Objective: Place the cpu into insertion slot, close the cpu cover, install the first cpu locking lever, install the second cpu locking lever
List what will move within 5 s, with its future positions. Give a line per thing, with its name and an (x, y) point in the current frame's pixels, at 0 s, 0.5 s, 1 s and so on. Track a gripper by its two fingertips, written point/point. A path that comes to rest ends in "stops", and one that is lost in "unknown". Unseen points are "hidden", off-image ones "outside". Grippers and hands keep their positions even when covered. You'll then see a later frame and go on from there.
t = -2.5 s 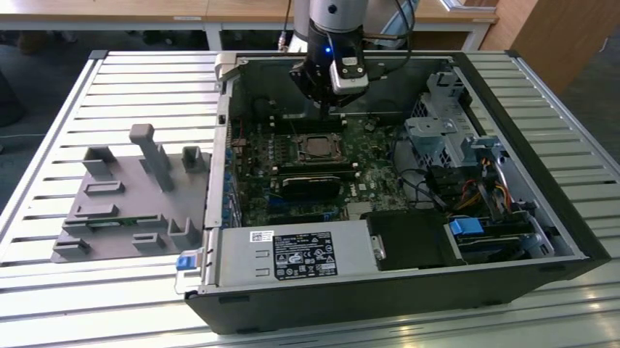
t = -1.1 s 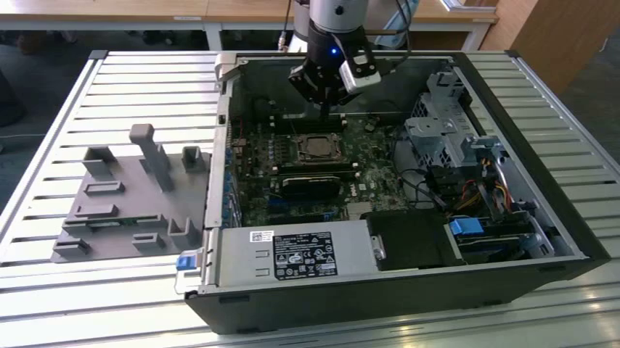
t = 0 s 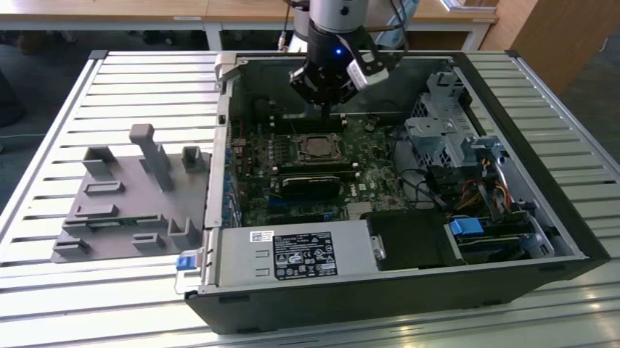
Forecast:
gripper: (327, 136)/(326, 136) (326, 137)/(325, 137) (318, 138)/(317, 138) (313, 139)/(312, 139) (305, 140)/(304, 140) (299, 141)/(298, 141) (293, 142)/(292, 142) (289, 142)/(288, 143) (287, 142)/(286, 142) stops

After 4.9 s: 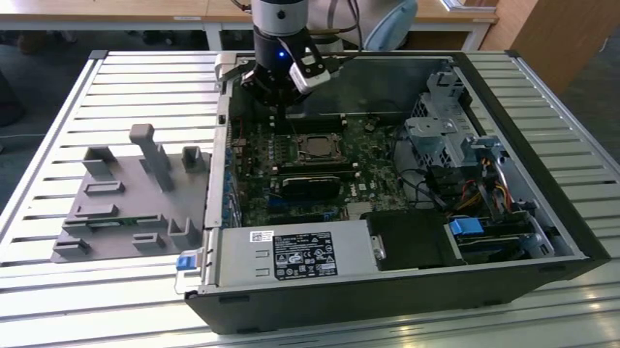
metal CPU locking lever: (294, 126) (294, 125) (295, 125) (296, 125) (296, 125) (301, 126) (308, 127) (313, 128) stops
gripper: (284, 140)/(283, 140) (283, 138)/(282, 139) (283, 137)/(282, 137) (286, 136)/(285, 136) (292, 136)/(291, 136) (298, 135)/(297, 135) (305, 135)/(304, 135) (313, 134)/(312, 135) stops

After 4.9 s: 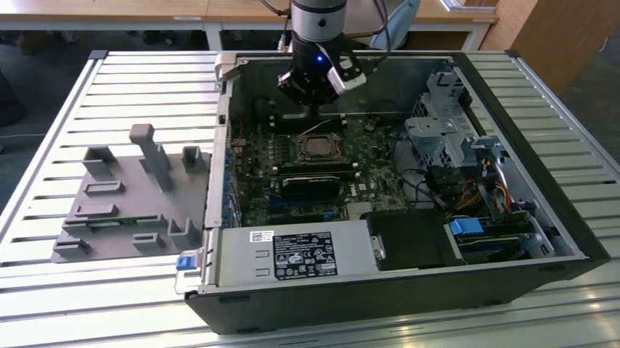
gripper: (316, 134)/(315, 134) (316, 136)/(315, 136) (318, 137)/(318, 137) (320, 137)/(319, 138) (320, 138)/(319, 138) (321, 139)/(320, 139) (322, 139)/(321, 139) (323, 140)/(322, 140) (325, 140)/(325, 140) stops

